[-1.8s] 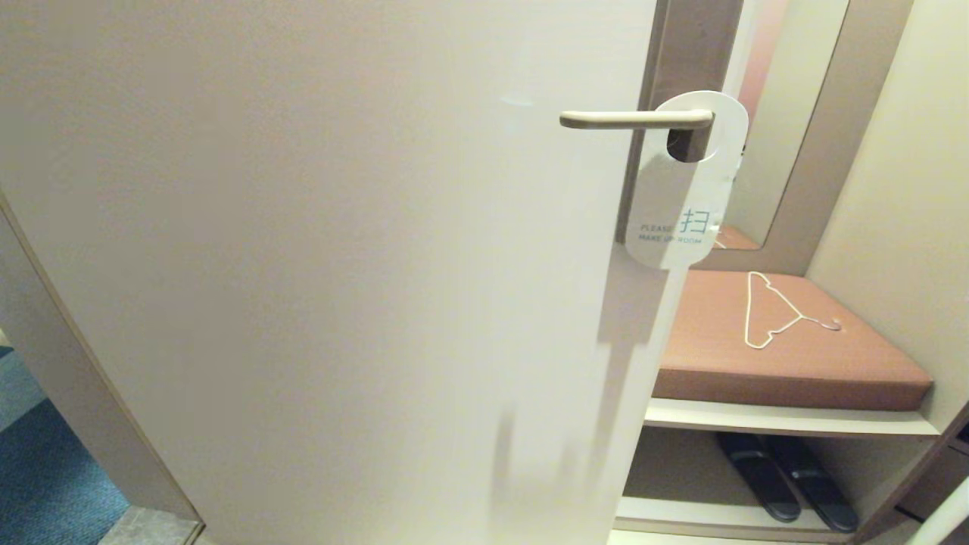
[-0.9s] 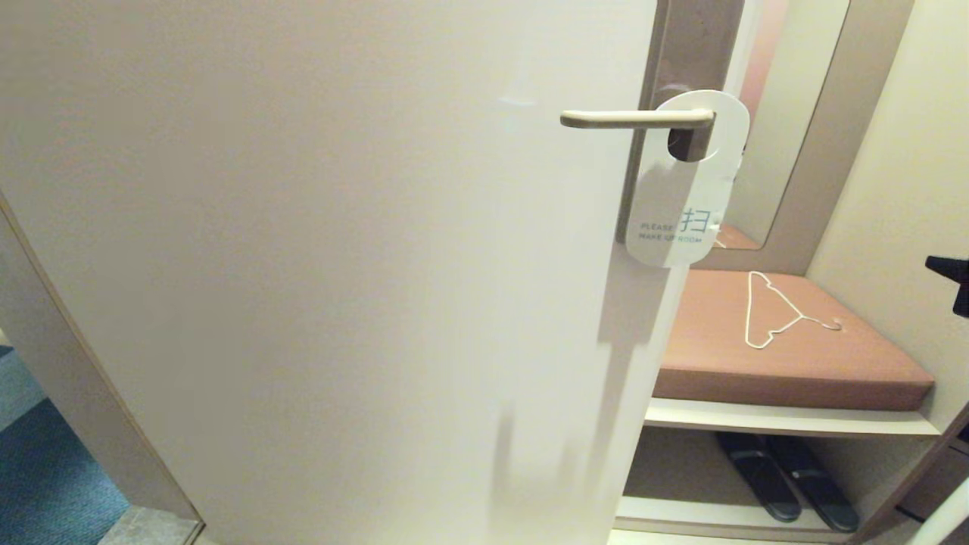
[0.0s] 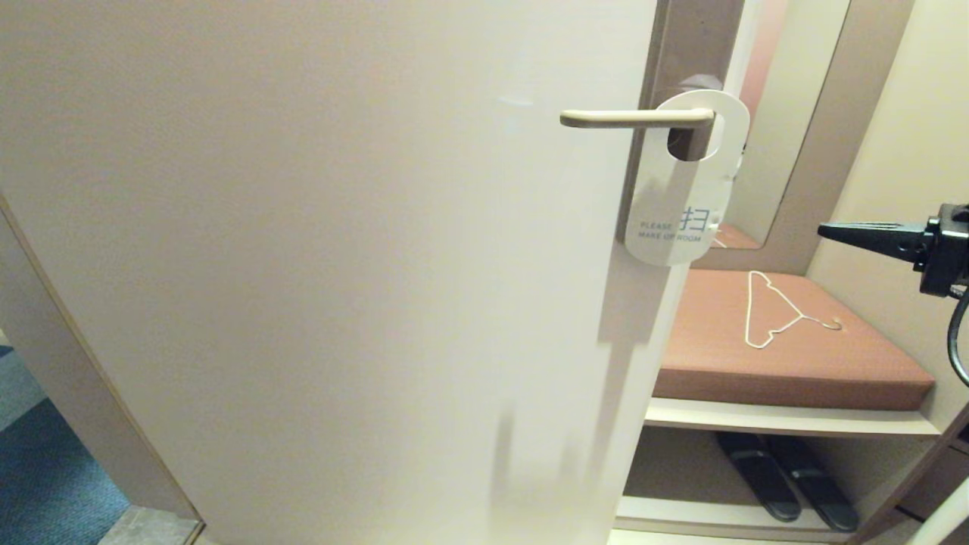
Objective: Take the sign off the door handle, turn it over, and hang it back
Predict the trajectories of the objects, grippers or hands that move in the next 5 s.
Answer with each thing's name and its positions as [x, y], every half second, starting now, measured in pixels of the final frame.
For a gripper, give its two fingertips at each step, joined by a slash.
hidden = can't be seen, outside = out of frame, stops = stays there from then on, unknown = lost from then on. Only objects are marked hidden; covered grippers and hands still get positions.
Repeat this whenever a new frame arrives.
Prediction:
robot's right gripper: [817, 228]/[818, 227] [756, 198]/[756, 197] [714, 193]/[715, 192] [703, 201]/[704, 200] [727, 201]/[728, 201] [733, 202]/[733, 201] [737, 219]/[739, 201] [739, 231]/[740, 203] [715, 238]/[715, 204] [705, 241]/[705, 206] [692, 240]/[691, 202]

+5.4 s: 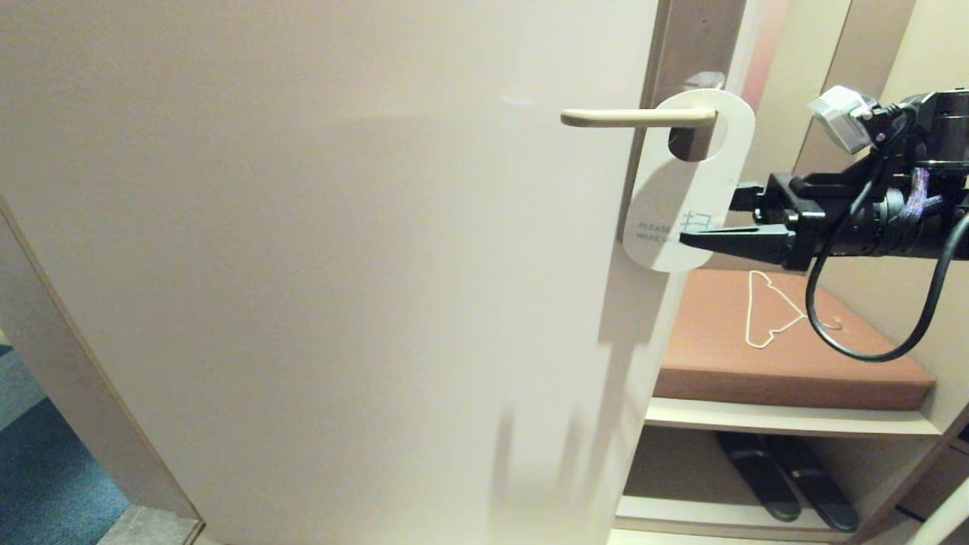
robot's right gripper: [682, 233]/[680, 193] [673, 223]/[671, 183] [660, 222]/[659, 184] [650, 219]/[648, 181] [649, 222]/[646, 184] [655, 223]/[652, 187] [654, 212]/[654, 194] [656, 203]/[656, 202] [657, 205]/[657, 204] [663, 207]/[663, 206] [666, 205]/[666, 204]

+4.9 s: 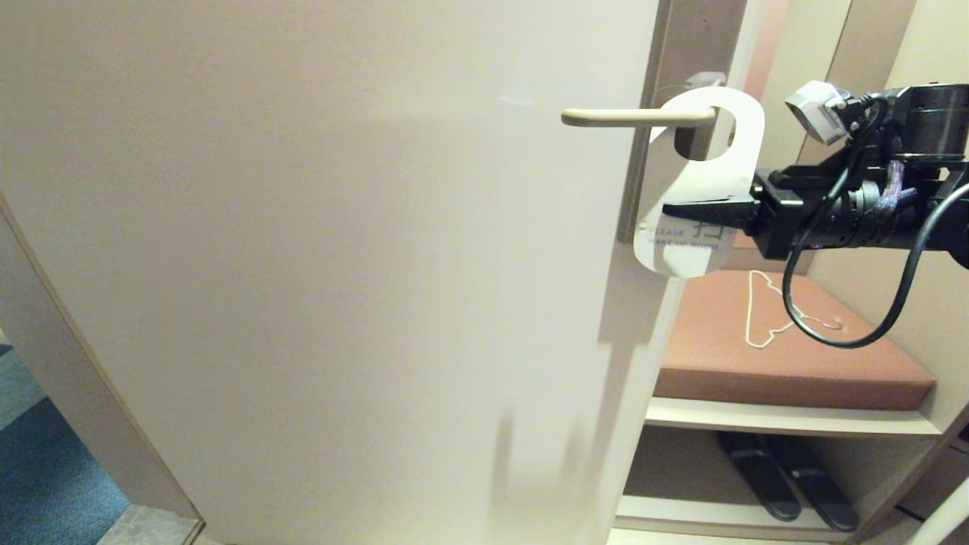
white door hanger sign: [700, 182] [695, 179] [689, 176] [678, 169] [676, 158] [678, 168] [686, 169] [687, 170] [676, 176] [659, 176] [631, 169]
robot's right gripper: [666, 206]/[666, 205] [667, 204]/[667, 204] [654, 196]/[654, 195] [643, 191]/[643, 190] [639, 177]/[639, 177] [643, 189]/[643, 189] [651, 183]/[651, 183] [649, 188]/[649, 188] [640, 192]/[641, 192] [621, 197]/[622, 197] [599, 190]/[600, 190]

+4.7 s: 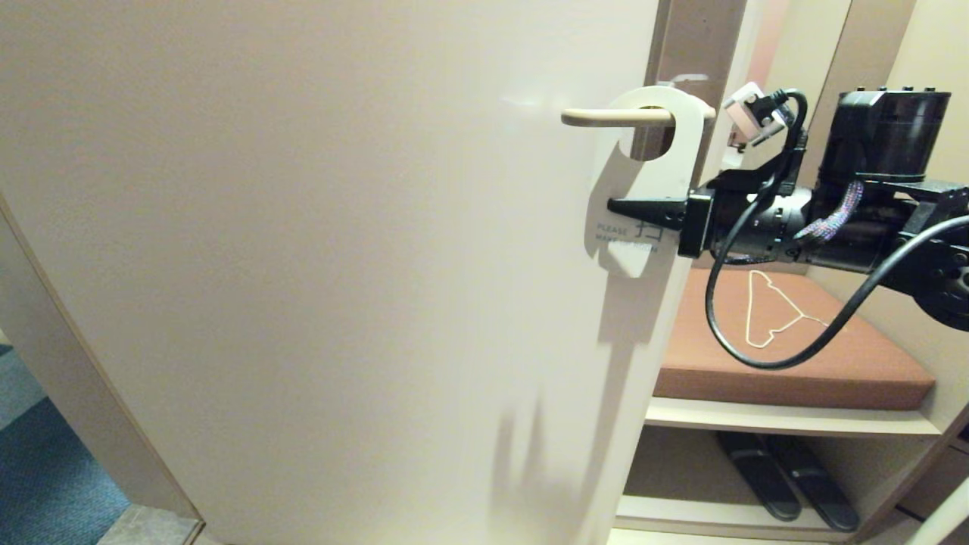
white door hanger sign: [650, 174] [617, 165] [603, 163] [579, 146] [562, 136] [577, 145] [593, 153] [611, 172] [630, 193] [648, 211] [648, 211]
robot's right gripper: [610, 200]/[611, 199] [590, 182]/[592, 181] [577, 185]/[579, 185] [555, 163]/[556, 163] [531, 159]/[533, 158] [532, 182]/[533, 182] [550, 181]/[551, 181] [560, 188]/[561, 187] [572, 224]/[573, 223] [589, 250]/[590, 249] [589, 248]/[590, 247]

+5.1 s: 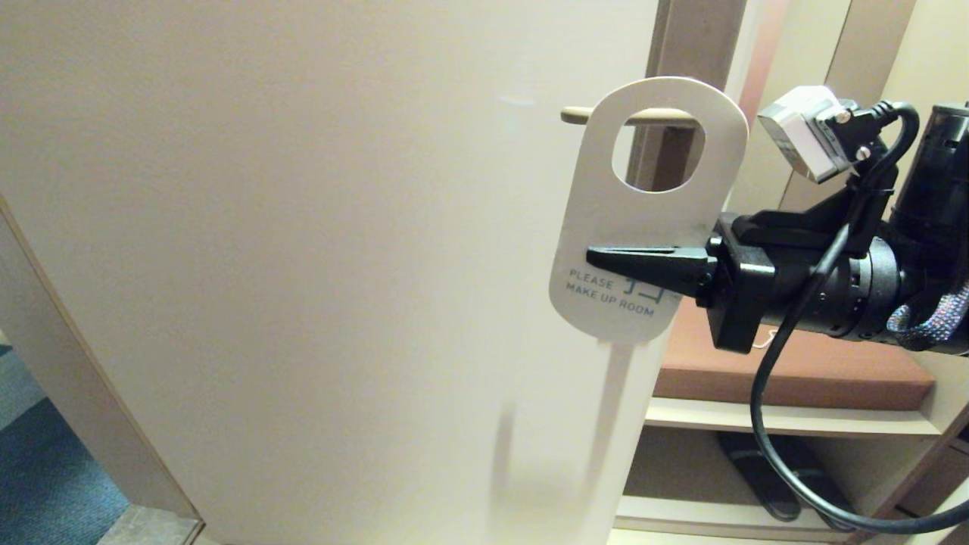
white door hanger sign: [648, 210] [645, 210] [642, 206] [638, 196] [631, 191] [628, 196] [618, 205] [607, 215] [594, 221] [559, 213] [513, 213]
robot's left gripper: outside outside [118, 416]/[119, 418] [257, 372]/[258, 374] [332, 344]/[333, 345] [379, 333]/[379, 335] [397, 336]/[398, 338] [423, 299]/[430, 340] [439, 291]/[453, 360] [468, 308]/[488, 405] [476, 303]/[499, 408]
robot's right gripper: [589, 249]/[590, 248] [585, 252]/[586, 250] [585, 244]/[586, 242] [581, 231]/[582, 230] [575, 229]/[575, 228] [569, 241]/[569, 239] [560, 259]/[560, 257] [546, 276]/[546, 274] [534, 274]/[533, 272] [498, 275]/[498, 273] [447, 286]/[448, 283]

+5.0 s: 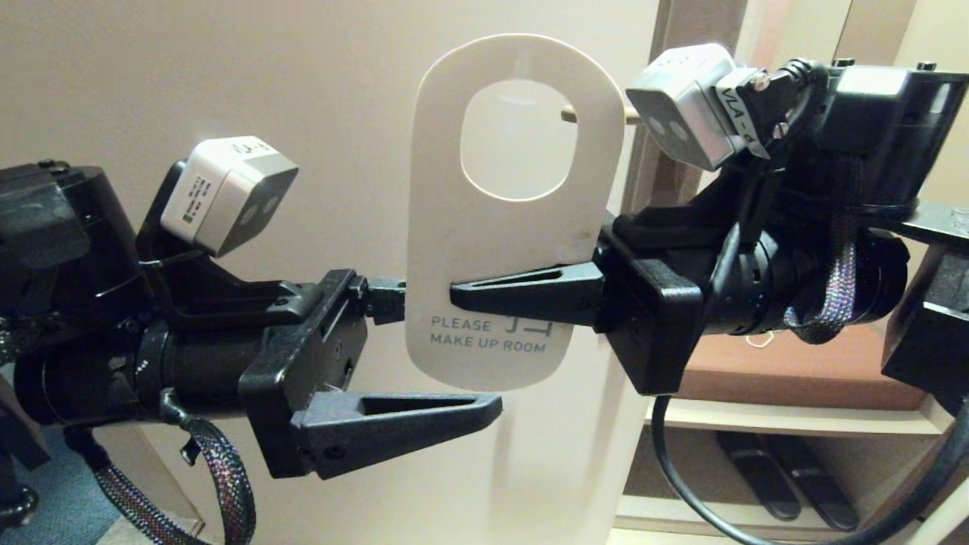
white door hanger sign: [513, 213] [502, 214] [484, 218] [480, 221] [476, 228] stops
robot's left gripper: [476, 303]/[499, 408] [484, 307]/[508, 422] [489, 308]/[515, 428] [488, 308]/[513, 433] [491, 325]/[506, 399] [496, 356]/[497, 359] [493, 353]/[496, 369] [483, 332]/[496, 420] [476, 324]/[492, 445] [478, 321]/[497, 452] [482, 322]/[503, 453]
robot's right gripper: [447, 286]/[448, 283] [436, 286]/[437, 283] [417, 295]/[418, 292] [413, 301]/[413, 297] [412, 305]/[413, 302] stops

